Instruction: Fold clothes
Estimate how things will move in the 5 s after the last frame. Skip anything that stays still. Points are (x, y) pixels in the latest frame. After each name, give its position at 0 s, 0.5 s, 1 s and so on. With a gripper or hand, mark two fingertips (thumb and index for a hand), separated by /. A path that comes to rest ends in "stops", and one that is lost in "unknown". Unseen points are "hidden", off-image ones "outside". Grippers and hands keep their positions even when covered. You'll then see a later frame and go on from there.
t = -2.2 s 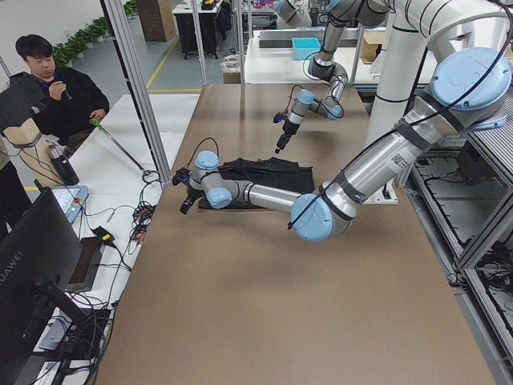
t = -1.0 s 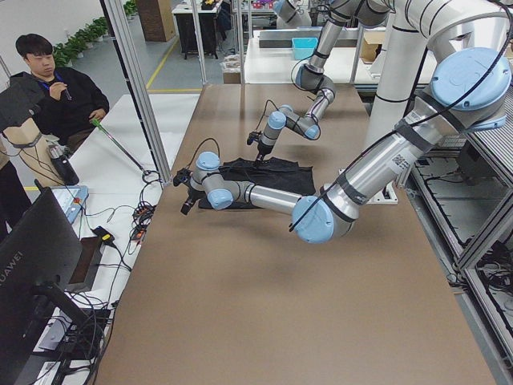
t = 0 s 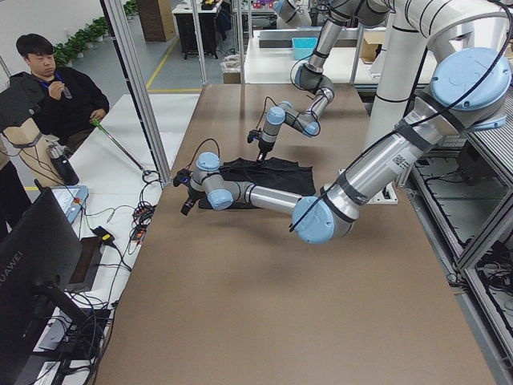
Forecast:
right gripper: (258, 164)/(260, 165) (257, 164)/(259, 165) (256, 163)/(258, 164) (256, 163)/(257, 164) (256, 164)/(258, 165) (258, 164)/(259, 165) (261, 162)/(262, 163) (264, 158)/(265, 159) (266, 157)/(268, 158) (259, 162)/(262, 162) (252, 165)/(255, 166)

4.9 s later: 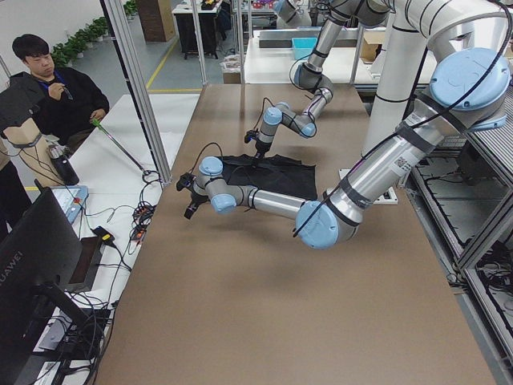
left gripper: (189, 219)/(185, 216) (189, 220)/(185, 216) (189, 220)/(185, 217) (189, 220)/(185, 217) (189, 220)/(185, 217) (189, 220)/(185, 217) (192, 220)/(188, 217) (192, 220)/(188, 216) (192, 219)/(188, 216) (192, 219)/(188, 216) (216, 217)/(212, 214)
right gripper: (252, 166)/(256, 167) (252, 161)/(254, 162) (254, 158)/(255, 158) (257, 156)/(259, 156) (257, 156)/(259, 157) (255, 157)/(258, 158) (270, 164)/(273, 165) (276, 164)/(279, 165) (280, 163)/(283, 164) (284, 162)/(287, 162) (283, 156)/(285, 157)

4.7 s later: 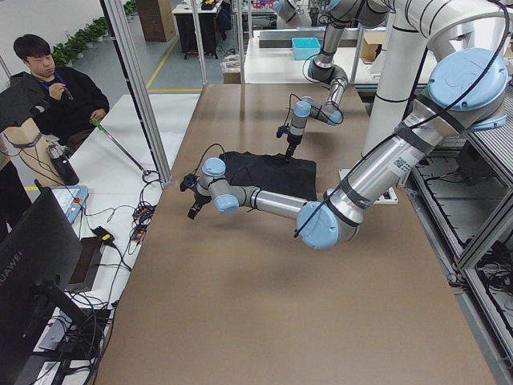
left gripper: (192, 219)/(188, 216) (229, 217)/(225, 214) (265, 214)/(261, 211) (295, 212)/(290, 209) (311, 210)/(307, 206) (320, 208)/(316, 204) (319, 206)/(315, 202) (318, 204)/(315, 201) stops
right gripper: (285, 161)/(288, 162) (281, 154)/(284, 154) (277, 146)/(280, 147) (274, 141)/(277, 142) (273, 139)/(276, 140) (273, 139)/(276, 140) (273, 139)/(276, 140) (273, 139)/(276, 140) (280, 145)/(283, 147) (289, 154)/(292, 155) (295, 157)/(298, 159)

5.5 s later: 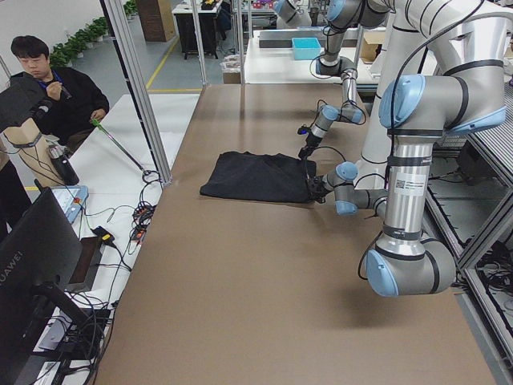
black T-shirt: (261, 177) (261, 177) (263, 176) (267, 175) (267, 174) (261, 173) (255, 174) (249, 176) stops
left gripper: (316, 201)/(314, 199) (316, 197)/(314, 196) (315, 190)/(313, 188) (312, 173)/(310, 172) (296, 163)/(294, 161) (263, 161)/(260, 159) (237, 167)/(235, 165) (220, 182)/(219, 179) (221, 178)/(218, 176) (218, 182)/(214, 179) (192, 233)/(187, 230)
right gripper: (300, 158)/(302, 160) (301, 156)/(303, 157) (303, 151)/(304, 152) (305, 142)/(307, 143) (299, 136)/(301, 137) (283, 135)/(284, 135) (266, 138)/(268, 139) (251, 145)/(252, 146) (248, 143)/(251, 144) (246, 138)/(249, 139) (246, 116)/(249, 117)
hand on the left: (58, 82)/(62, 84) (58, 82)/(62, 84) (58, 82)/(62, 84) (58, 82)/(62, 84) (58, 82)/(63, 85) (60, 84)/(65, 87) (61, 84)/(66, 87) (62, 84)/(66, 87) (61, 83)/(66, 87) (61, 84)/(66, 87) (72, 97)/(75, 100)

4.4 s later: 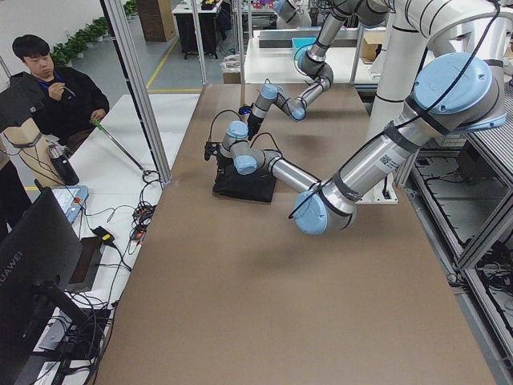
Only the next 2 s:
left gripper: (222, 175)/(218, 172) (195, 226)/(191, 223) (169, 278)/(164, 273) (171, 325)/(166, 322) (193, 370)/(187, 369)
right gripper: (246, 141)/(249, 142) (246, 119)/(249, 120) (245, 97)/(249, 97) (253, 80)/(256, 80) (265, 66)/(269, 66)
hand on the left: (60, 83)/(65, 86) (70, 95)/(74, 98) (80, 107)/(83, 111) (83, 117)/(85, 122) (80, 124)/(83, 132)
hand on the right: (91, 115)/(91, 121) (94, 115)/(95, 120) (97, 114)/(98, 118) (101, 112)/(101, 117) (104, 110)/(103, 115)

